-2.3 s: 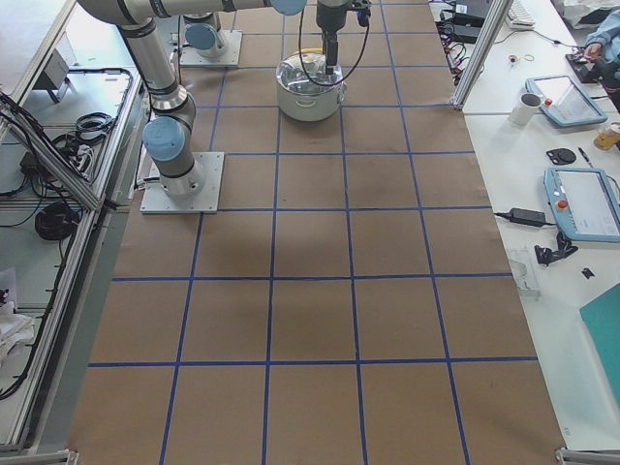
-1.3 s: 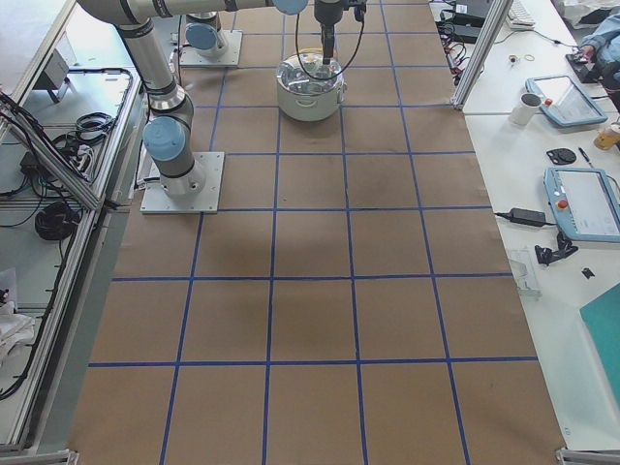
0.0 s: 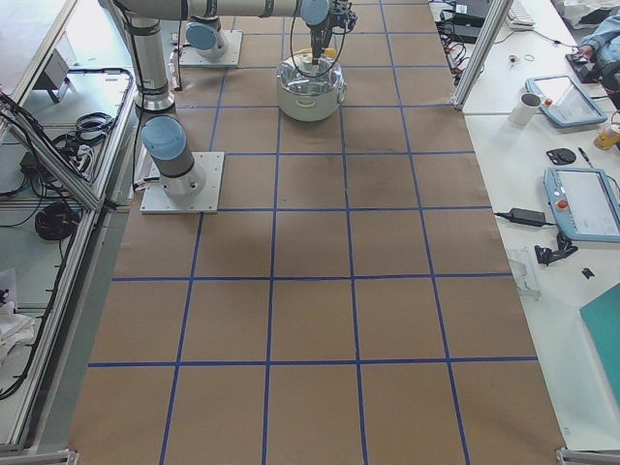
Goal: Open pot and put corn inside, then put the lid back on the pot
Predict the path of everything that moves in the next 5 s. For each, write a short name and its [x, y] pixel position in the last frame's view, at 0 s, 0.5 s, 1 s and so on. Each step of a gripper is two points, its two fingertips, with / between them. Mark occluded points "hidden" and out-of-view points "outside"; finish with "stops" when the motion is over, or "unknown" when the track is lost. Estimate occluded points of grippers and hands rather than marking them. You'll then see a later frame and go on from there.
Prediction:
glass pot lid: [310, 73] [310, 73] [310, 73] [310, 73] [310, 73] [310, 71] [317, 62] [328, 71] [335, 79] [329, 84] [328, 84]
yellow corn cob: [316, 53] [316, 53] [318, 48] [324, 28] [330, 9] hidden hidden hidden [307, 29] [300, 49] [302, 59]
robot's left gripper: [320, 42]/[319, 53] [317, 50]/[317, 61] [315, 55]/[315, 61] [316, 47]/[317, 53] [330, 15]/[331, 20] outside/[331, 0] outside/[331, 1] [324, 8]/[326, 13] [311, 32]/[311, 37] [302, 52]/[301, 57] [308, 65]/[308, 70]
robot's right gripper: [314, 48]/[315, 64] [314, 52]/[314, 68] [312, 55]/[313, 69] [311, 57]/[312, 69] [311, 60]/[311, 68] [312, 59]/[312, 67] [320, 45]/[320, 54] [334, 44]/[334, 54] [338, 62]/[338, 73] [332, 66]/[332, 77] [332, 66]/[332, 77]

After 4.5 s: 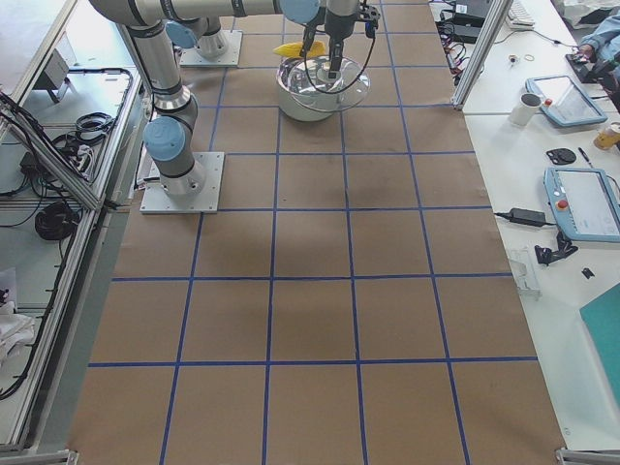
glass pot lid: [328, 84] [328, 84] [327, 84] [326, 84] [322, 75] [318, 66] [313, 63] [308, 68] stops
yellow corn cob: [299, 49] [302, 60] [305, 71] [308, 82] stops
robot's left gripper: [302, 52]/[301, 57] [308, 66]/[308, 71] [310, 68]/[310, 73] [320, 47]/[320, 60] [345, 1]/[346, 16] outside outside outside stops
robot's right gripper: [332, 66]/[332, 77] [332, 66]/[332, 77] [332, 66]/[331, 77] [331, 66]/[331, 77] [328, 57]/[328, 68] [323, 44]/[323, 54] [316, 48]/[315, 57] [311, 54]/[310, 63] stops

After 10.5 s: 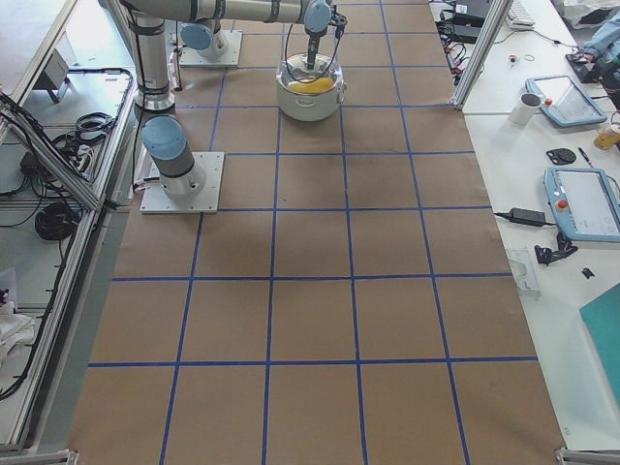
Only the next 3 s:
robot's right gripper: [312, 60]/[311, 68] [315, 51]/[312, 67] [328, 43]/[326, 60] [337, 54]/[335, 74] [334, 55]/[333, 75] stops

